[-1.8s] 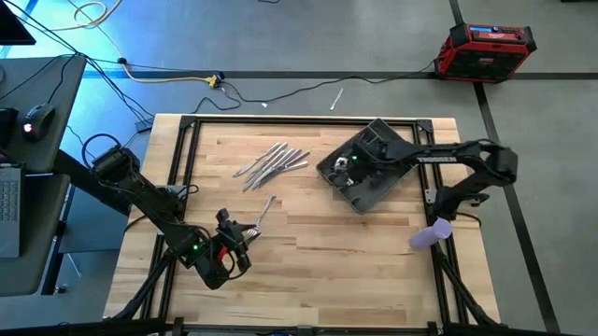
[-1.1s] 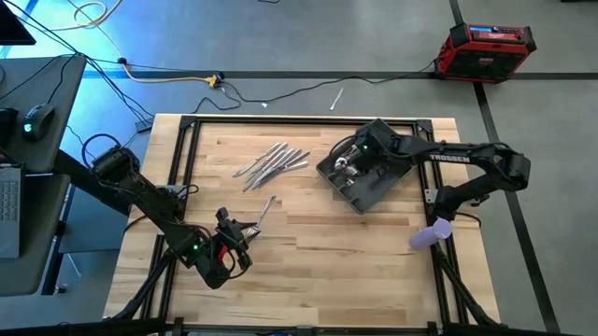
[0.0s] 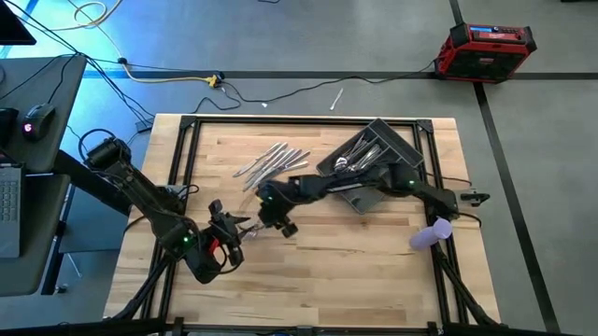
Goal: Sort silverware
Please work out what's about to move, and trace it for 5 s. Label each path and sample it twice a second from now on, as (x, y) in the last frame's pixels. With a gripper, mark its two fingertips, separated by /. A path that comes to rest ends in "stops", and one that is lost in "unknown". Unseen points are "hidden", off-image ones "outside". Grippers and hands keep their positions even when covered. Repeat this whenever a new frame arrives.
silver fork: (263, 218) (263, 221) (299, 221) (338, 175) (346, 172) (354, 169) (363, 165) stops
robot's left gripper: (251, 219)/(254, 225) (250, 221)/(253, 228) (248, 225)/(251, 232) (249, 226)/(252, 232) (252, 221)/(255, 227) (252, 225)/(255, 231) (255, 204)/(258, 209) (276, 182)/(277, 188) (274, 173)/(278, 183) (271, 175)/(274, 181) (276, 183)/(277, 187)
robot's right gripper: (266, 228)/(261, 220) (265, 222)/(263, 220) (298, 226)/(297, 226) (352, 177)/(352, 177) (366, 161)/(366, 160) (371, 152)/(368, 146) (319, 200)/(317, 192) (301, 239)/(301, 231) stops

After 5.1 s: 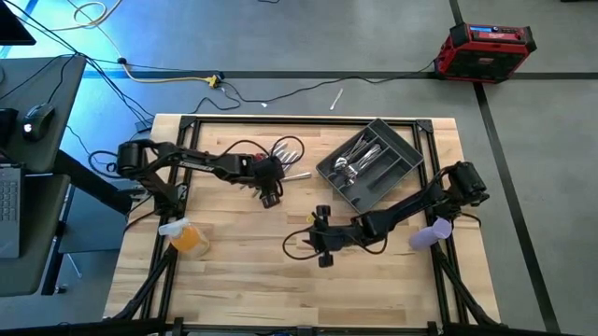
silver table knife: (279, 170) (279, 170) (281, 177) (279, 176) (279, 176) (283, 196) (287, 216) (291, 231) (295, 229) stops
silver table knife: (283, 180) (283, 180) (283, 181) (283, 182) (283, 182) (282, 188) (281, 193) stops
robot's left gripper: (276, 181)/(277, 186) (268, 184)/(272, 193) (267, 185)/(267, 185) (269, 192)/(269, 192) (279, 172)/(281, 179) (284, 196)/(284, 197) (286, 212)/(286, 212) (288, 233)/(288, 233) (294, 244)/(294, 244) (299, 241)/(299, 241) (302, 237)/(302, 237)
robot's right gripper: (302, 239)/(302, 232) (302, 240)/(302, 232) (302, 239)/(302, 232) (301, 235)/(301, 228) (300, 233)/(301, 225) (301, 233)/(301, 225) (304, 246)/(303, 239) (304, 232)/(306, 227) (300, 230)/(302, 225) (303, 243)/(305, 238) (302, 252)/(303, 245)

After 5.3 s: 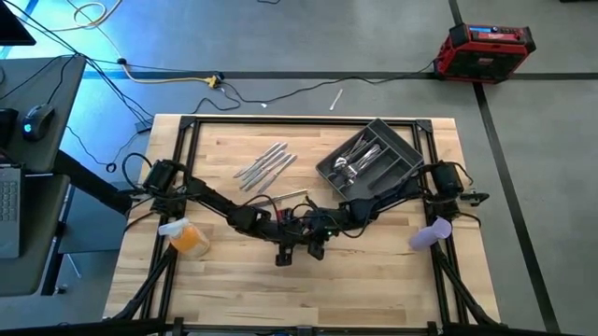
silver table knife: (294, 230) (293, 234) (294, 211) (294, 203) (294, 204) (288, 205) (274, 203) (277, 213) (283, 229) (288, 234) (287, 238)
robot's left gripper: (301, 236)/(301, 237) (283, 217)/(283, 217) (277, 209)/(278, 212) (291, 206)/(293, 211) (297, 199)/(298, 204) (302, 206)/(302, 209) (294, 214)/(294, 216) (294, 210)/(294, 211) (308, 227)/(308, 227) (318, 237)/(318, 237) (318, 238)/(318, 238)
robot's right gripper: (306, 249)/(307, 247) (305, 239)/(305, 239) (308, 211)/(308, 211) (306, 211)/(306, 211) (306, 213)/(306, 213) (305, 217)/(305, 217) (306, 228)/(307, 218) (301, 222)/(303, 207) (311, 245)/(309, 231) (320, 249)/(319, 235) (316, 235)/(319, 223)

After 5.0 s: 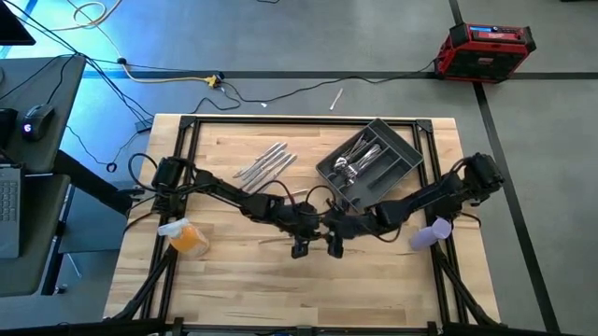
silver table knife: (287, 238) (287, 238) (286, 238) (290, 234) (295, 234) (301, 235) (305, 236) (307, 235) (317, 226) (342, 203) (356, 190)
robot's left gripper: (318, 238)/(318, 238) (318, 237)/(318, 237) (318, 237)/(318, 237) (318, 238)/(318, 238) (297, 235)/(297, 242) (288, 230)/(288, 235) (288, 235)/(288, 235) (291, 236)/(291, 236) (294, 236)/(294, 236) (279, 203)/(280, 204) (278, 204)/(279, 206)
robot's right gripper: (316, 235)/(319, 223) (314, 235)/(315, 229) (313, 236)/(314, 228) (315, 235)/(315, 234) (329, 239)/(329, 239) (330, 241)/(330, 241) (322, 244)/(322, 237) (307, 240)/(307, 229) (305, 237)/(305, 235) (325, 221)/(325, 221) (373, 176)/(373, 176)

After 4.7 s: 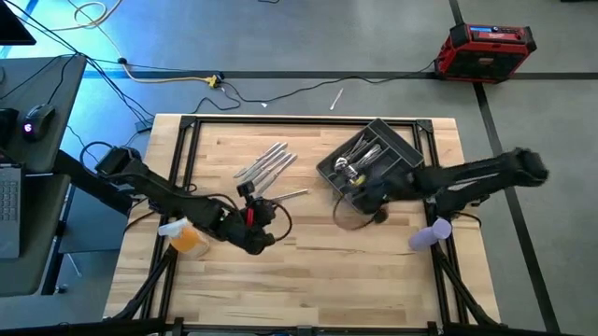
silver table knife: (352, 193) (358, 188) (364, 183) stops
silver table knife: (280, 198) (280, 198) (280, 198) (280, 198) (280, 198) (289, 210) (311, 239) (328, 262) stops
robot's left gripper: (277, 202)/(277, 203) (279, 205)/(279, 206) (279, 204)/(279, 205) (276, 210)/(276, 211) (267, 208)/(268, 210) (266, 203)/(268, 208) (284, 242)/(284, 242) (285, 239)/(285, 239) (296, 250)/(296, 250) (313, 267)/(313, 267) (324, 262)/(324, 262)
robot's right gripper: (349, 194)/(349, 194) (374, 178)/(374, 178) (378, 169)/(376, 165) (379, 175)/(374, 165) (351, 193)/(348, 185) (318, 228)/(316, 219) (317, 244)/(316, 236) (321, 264)/(321, 256) (323, 258)/(324, 251) (344, 272)/(347, 265) (331, 272)/(334, 264)

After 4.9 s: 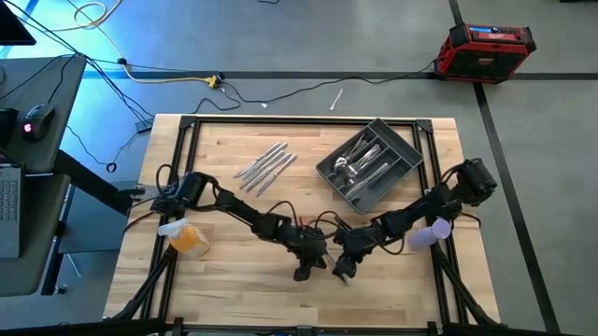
silver table knife: (333, 264) (329, 256) (328, 256) (328, 257) (326, 259) (330, 261) (319, 258) (311, 255) (312, 255) (312, 255) (315, 260)
robot's left gripper: (322, 264)/(322, 264) (326, 258)/(326, 258) (326, 259)/(326, 259) (326, 263)/(325, 264) (327, 263)/(327, 265) (329, 262)/(329, 264) (331, 258)/(331, 260) (313, 250)/(312, 252) (306, 249)/(303, 258) (302, 249)/(301, 252) (301, 250)/(301, 250)
robot's right gripper: (333, 272)/(337, 264) (324, 267)/(326, 260) (324, 266)/(326, 259) (324, 266)/(326, 259) (324, 267)/(328, 258) (324, 263)/(328, 255) (327, 261)/(328, 259) (328, 259)/(328, 259) (328, 259)/(328, 259) (327, 259)/(327, 259) (327, 266)/(327, 265)

